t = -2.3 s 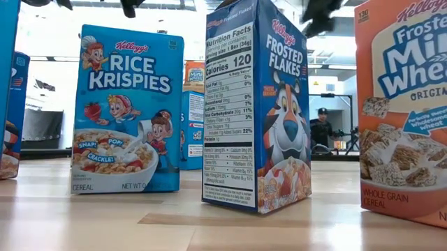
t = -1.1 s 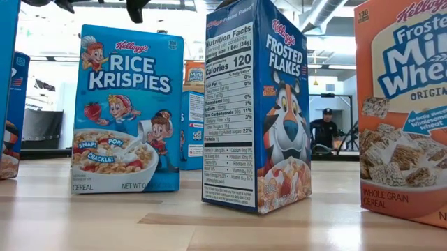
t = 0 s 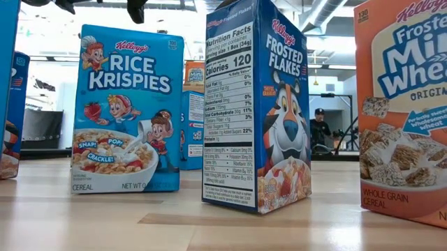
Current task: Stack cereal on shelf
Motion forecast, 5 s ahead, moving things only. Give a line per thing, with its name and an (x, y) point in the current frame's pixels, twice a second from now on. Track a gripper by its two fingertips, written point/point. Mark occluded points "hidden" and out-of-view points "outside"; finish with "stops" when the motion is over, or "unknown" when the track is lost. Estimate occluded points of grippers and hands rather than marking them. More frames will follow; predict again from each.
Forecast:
orange Mini-Wheats cereal box: hidden hidden hidden hidden hidden hidden (251, 14) (241, 16) (231, 19) (230, 19) hidden
robot's left gripper: outside outside outside outside outside outside (253, 7)/outside (255, 3)/outside (251, 4)/outside (248, 3)/outside outside
robot's right gripper: outside outside outside outside/(421, 14) outside outside outside outside outside outside outside

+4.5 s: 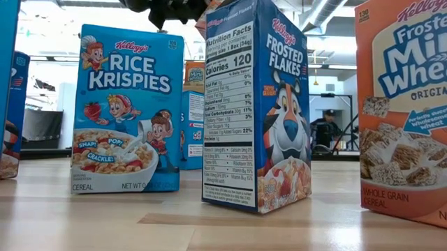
orange Mini-Wheats cereal box: (230, 19) hidden hidden hidden hidden (215, 0) (216, 0) (217, 0) (217, 0) hidden (207, 1)
robot's left gripper: (248, 3)/outside outside outside outside outside outside outside outside outside outside outside
robot's right gripper: outside outside outside outside outside outside outside outside outside outside outside/(211, 3)

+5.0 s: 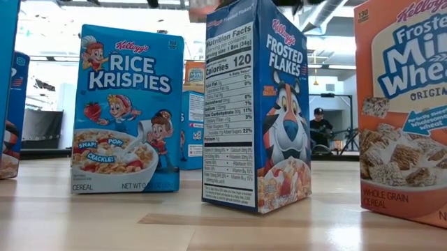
orange Mini-Wheats cereal box: (207, 1) (201, 35) (198, 56) (198, 67) (198, 72) stops
robot's right gripper: outside/(211, 3) (205, 36)/(206, 42) (200, 55)/(201, 59) (199, 62)/(200, 65) (199, 68)/(200, 71) (197, 74)/(198, 76) (196, 75)/(199, 78) (197, 80)/(200, 83) (205, 75)/(208, 79) (201, 79)/(203, 83) (199, 74)/(201, 78)

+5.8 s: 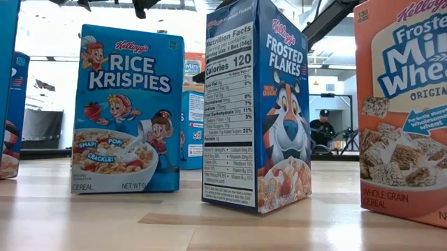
robot's right gripper: (192, 78)/(195, 82) (195, 82)/(199, 87) (203, 79)/(207, 85) (233, 50)/(235, 59) (290, 7)/(288, 26) outside/(365, 7) outside outside outside outside/(441, 26) outside/(433, 38)

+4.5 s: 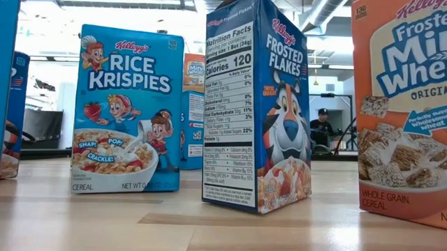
orange Mini-Wheats cereal box: (422, 105) (424, 105) (441, 102) (405, 109) (405, 109) (392, 109) (371, 110) stops
robot's right gripper: outside/(441, 26) outside/(433, 38) outside/(442, 38) outside/(370, 30) outside outside (396, 129)/(444, 141) (422, 31)/outside outside outside/(442, 83) outside/(422, 115)

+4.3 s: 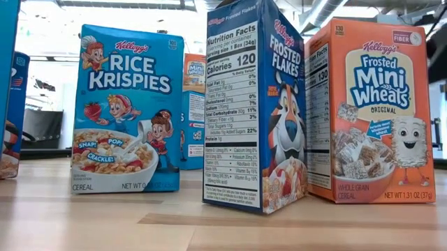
orange Mini-Wheats cereal box: (369, 112) (369, 112) (369, 112) (369, 112) (369, 112) (367, 112) (359, 112) (363, 104) (362, 59) (287, 9) (237, 15)
robot's right gripper: outside/(422, 81) outside/(441, 109) outside/(408, 124) outside/(407, 151) outside/(396, 160) (408, 133)/(346, 138) (369, 139)/(319, 143) (358, 128)/(321, 134) (370, 58)/(341, 79) (280, 4)/(280, 13) (233, 5)/(236, 13)

